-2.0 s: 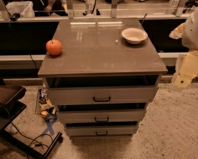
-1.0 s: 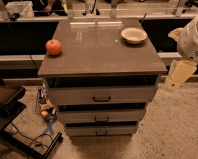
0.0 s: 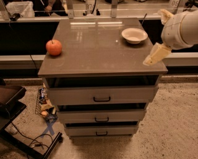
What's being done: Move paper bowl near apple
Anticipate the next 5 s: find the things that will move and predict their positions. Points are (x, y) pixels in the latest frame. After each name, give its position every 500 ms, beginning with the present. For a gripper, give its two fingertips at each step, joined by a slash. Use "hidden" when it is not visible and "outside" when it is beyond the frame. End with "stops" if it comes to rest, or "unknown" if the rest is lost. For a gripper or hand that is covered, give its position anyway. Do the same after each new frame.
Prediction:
white paper bowl: (135, 35) (135, 35) (135, 35) (135, 35) (135, 35) (135, 35) (135, 35) (135, 35) (134, 35) (134, 32) (135, 27)
robot gripper: (158, 12)/(144, 64) (159, 5)/(142, 59) (154, 3)/(139, 56) (154, 4)/(141, 52) (155, 5)/(143, 48) (152, 6)/(141, 48) (146, 7)/(136, 48) (144, 10)/(135, 50) (140, 17)/(134, 44) (136, 25)/(134, 37) (135, 29)/(134, 32)

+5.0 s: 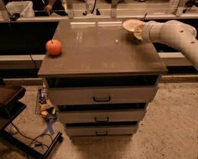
white paper bowl: (135, 27) (134, 25) (134, 22) (127, 18) (114, 19) (98, 22) (85, 32) (83, 45) (82, 46) (81, 47) (80, 49)
robot gripper: (135, 29)/(134, 32) (134, 28)/(134, 31) (134, 25)/(133, 28) (129, 21)/(128, 24) (118, 22)/(118, 26) (106, 26)/(105, 30) (95, 34)/(96, 39) (92, 48)/(92, 52) (90, 48)/(90, 53) (88, 50)/(89, 54) (87, 52)/(88, 56)

